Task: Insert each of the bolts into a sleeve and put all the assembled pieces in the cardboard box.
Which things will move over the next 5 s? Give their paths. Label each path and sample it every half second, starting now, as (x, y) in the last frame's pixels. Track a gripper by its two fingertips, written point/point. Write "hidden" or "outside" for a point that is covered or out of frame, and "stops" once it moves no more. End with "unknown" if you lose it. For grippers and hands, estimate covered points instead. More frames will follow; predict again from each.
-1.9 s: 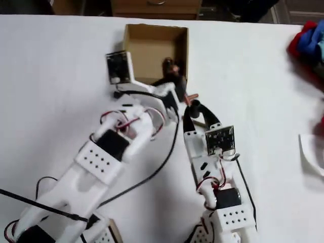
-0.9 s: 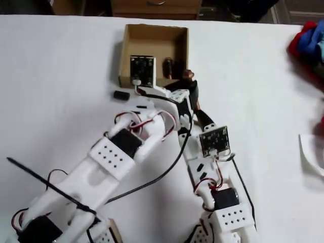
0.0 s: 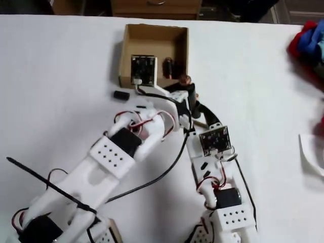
copper-coloured bolt: (190, 94) (189, 93) (187, 91) (185, 88) (189, 95) (190, 100) (193, 103) (199, 99) (204, 92) (185, 51) (171, 36)
black sleeve: (195, 110) (195, 110) (195, 111) (195, 112) (195, 112) (195, 112) hidden hidden (206, 92) hidden (171, 34)
left gripper: (183, 87)/(192, 86) (182, 87)/(192, 85) (180, 84)/(190, 83) (178, 81)/(188, 80) (182, 88)/(192, 88) (183, 93)/(193, 94) (188, 96)/(197, 98) (164, 98)/(173, 101) (133, 99)/(142, 104) (98, 104)/(111, 111) (95, 109)/(108, 114)
right gripper: (189, 107)/(200, 105) (189, 108)/(200, 106) (189, 109)/(200, 107) (188, 110)/(199, 108) (188, 110)/(199, 108) (188, 110)/(199, 108) (188, 110)/(199, 108) (193, 102)/(204, 101) (198, 92)/(210, 91) (181, 51)/(191, 50) (167, 38)/(176, 36)

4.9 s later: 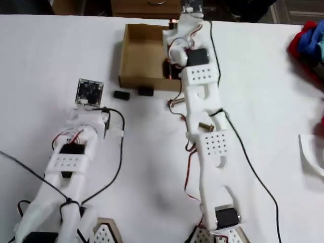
copper-coloured bolt: (174, 33) (161, 49) (159, 59) hidden hidden (162, 67) (163, 67) (163, 67) (163, 67) (163, 68) hidden
black sleeve: (174, 31) (161, 48) (159, 57) hidden hidden hidden (162, 65) (162, 65) (162, 65) (162, 65) hidden
left gripper: (95, 108)/(108, 114) (96, 110)/(108, 115) (96, 110)/(108, 115) (96, 110)/(108, 115) (96, 110)/(108, 115) (96, 110)/(108, 115) (63, 114)/(74, 111) stops
right gripper: (170, 35)/(179, 33) (157, 50)/(166, 48) (155, 58)/(164, 56) (156, 59)/(166, 57) (157, 60)/(168, 57) (163, 60)/(175, 57) (147, 93)/(156, 83) (148, 97)/(153, 85) (147, 97)/(152, 85) (146, 94)/(151, 83) (145, 93)/(151, 82)

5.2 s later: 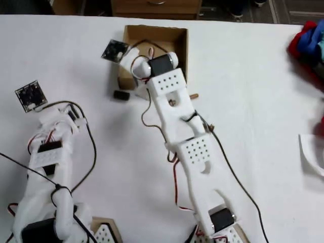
right gripper: (144, 92)/(150, 82) (144, 98)/(149, 87) (143, 100)/(147, 88) (143, 101)/(147, 89) (143, 100)/(146, 90) (142, 100)/(144, 91) (135, 104)/(138, 96) (127, 109)/(130, 101) (123, 111)/(127, 103) stops

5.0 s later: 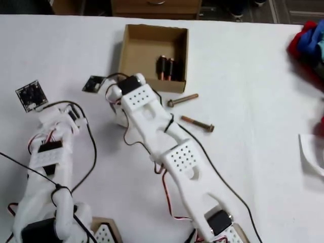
left gripper: (62, 114)/(74, 111) (62, 113)/(73, 110) (61, 113)/(73, 110) (60, 112)/(72, 109) (116, 108)/(125, 112) (172, 104)/(179, 114) (189, 107)/(193, 120) (197, 112)/(198, 126) (202, 116)/(201, 131) (200, 113)/(199, 127) (196, 113)/(195, 124)
right gripper: (124, 111)/(127, 103) (131, 106)/(136, 99) (139, 101)/(144, 94) (147, 97)/(153, 90) (206, 114)/(212, 112) (264, 131)/(272, 133) (283, 142)/(290, 146) (291, 152)/(298, 156) (294, 155)/(301, 160) stops

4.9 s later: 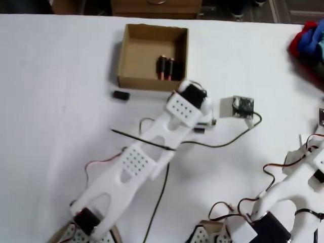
black sleeve: hidden hidden hidden hidden hidden hidden hidden (199, 108) (195, 110) (190, 112) (188, 112)
brown flange bolt: (199, 121) (199, 121) hidden hidden (181, 101) hidden hidden hidden hidden (187, 72) (191, 82)
left gripper: (195, 112)/(195, 125) (196, 116)/(196, 124) (201, 118)/(199, 125) (191, 106)/(194, 111) (181, 95)/(188, 97) (176, 82)/(184, 84) (172, 68)/(180, 70) (168, 55)/(176, 57) (173, 55)/(182, 56) (180, 58)/(190, 59) (187, 68)/(196, 69)
right gripper: (294, 155)/(301, 159) (294, 155)/(301, 159) (294, 155)/(301, 159) (287, 151)/(294, 154) (280, 146)/(288, 149) (255, 135)/(265, 137) (227, 123)/(237, 123) (198, 110)/(210, 109) (189, 109)/(201, 107) (184, 111)/(196, 109) (182, 112)/(194, 110)

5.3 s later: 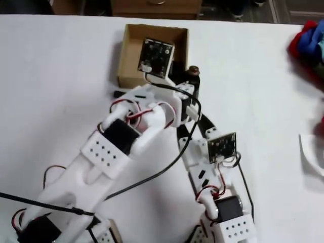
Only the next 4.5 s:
black sleeve: hidden hidden hidden (197, 113) (204, 91) (185, 72) (165, 54) (155, 52) (150, 60) hidden
brown flange bolt: (192, 89) (188, 105) (193, 111) (197, 112) (204, 87) (185, 71) (166, 54) (155, 53) (150, 61) (151, 67)
left gripper: (188, 75)/(198, 77) (184, 97)/(193, 100) (186, 97)/(196, 107) (133, 77)/(142, 84) (105, 98)/(114, 107) (104, 99)/(113, 107) stops
right gripper: (182, 112)/(193, 110) (183, 112)/(194, 109) (188, 112)/(199, 109) (191, 111)/(203, 110) (197, 90)/(210, 88) (179, 72)/(190, 71) (160, 55)/(170, 53) (150, 53)/(160, 51) (146, 62)/(155, 60) (146, 65)/(157, 63)

